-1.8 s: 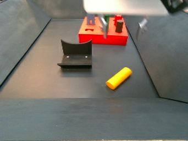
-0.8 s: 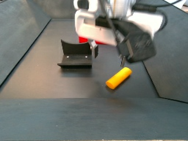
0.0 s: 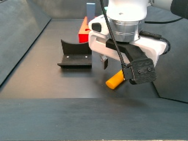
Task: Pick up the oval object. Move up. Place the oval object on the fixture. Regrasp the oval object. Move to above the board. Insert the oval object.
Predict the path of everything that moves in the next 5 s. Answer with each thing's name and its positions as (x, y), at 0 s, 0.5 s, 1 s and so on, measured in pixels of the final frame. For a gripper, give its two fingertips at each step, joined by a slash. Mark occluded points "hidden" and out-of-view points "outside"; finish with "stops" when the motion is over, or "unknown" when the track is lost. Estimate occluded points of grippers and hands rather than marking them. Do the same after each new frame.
yellow oval peg: (119, 78) (119, 78) (119, 78) (119, 79) (119, 79) (119, 75) (120, 68) (121, 59) (124, 47) (121, 32) (109, 17)
gripper: (106, 68)/(127, 77) (111, 70)/(132, 79) (112, 72)/(133, 81) (117, 74)/(126, 78) (117, 75)/(127, 79) (116, 71)/(126, 75) (118, 63)/(129, 68) (119, 55)/(130, 60) (121, 44)/(133, 49) (123, 29)/(137, 34) (104, 15)/(116, 18)

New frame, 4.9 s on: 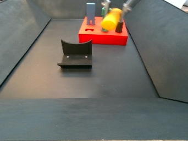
yellow oval peg: (112, 19) (99, 10) (88, 10) (78, 15) (74, 17) (75, 19) (76, 34) (76, 48) (76, 51) stops
gripper: (107, 17)/(119, 20) (93, 9)/(105, 10) (81, 5)/(93, 6) (73, 14)/(85, 15) (69, 13)/(81, 14) (70, 12)/(81, 13) (71, 25)/(82, 25) (71, 42)/(81, 42) (71, 47)/(80, 47) (64, 40)/(85, 41) (61, 26)/(84, 26)

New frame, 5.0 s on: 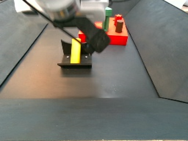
gripper: (61, 26)/(84, 26) (60, 10)/(85, 9) (62, 4)/(86, 3) (62, 6)/(86, 3) (61, 7)/(86, 3) (61, 5)/(87, 3) (61, 4)/(88, 2) (63, 11)/(88, 9) (66, 30)/(89, 28) (67, 44)/(89, 43) (66, 47)/(88, 46)

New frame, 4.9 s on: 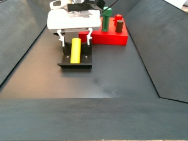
yellow oval peg: (76, 51) (75, 47) (72, 34) (68, 12) (65, 1) hidden hidden hidden hidden hidden (106, 1)
gripper: (66, 47)/(88, 46) (72, 47)/(82, 46) (68, 30)/(78, 29) (63, 7)/(74, 7) outside outside outside outside outside outside outside

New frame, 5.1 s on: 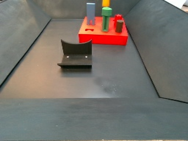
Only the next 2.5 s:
yellow oval peg: (106, 1) (106, 6) (106, 8) (105, 10) (105, 13) (104, 16)
gripper: outside (102, 1)/(109, 1) (103, 4)/(110, 4) (101, 7)/(108, 7) (102, 8)/(109, 8) (101, 12)/(108, 12)

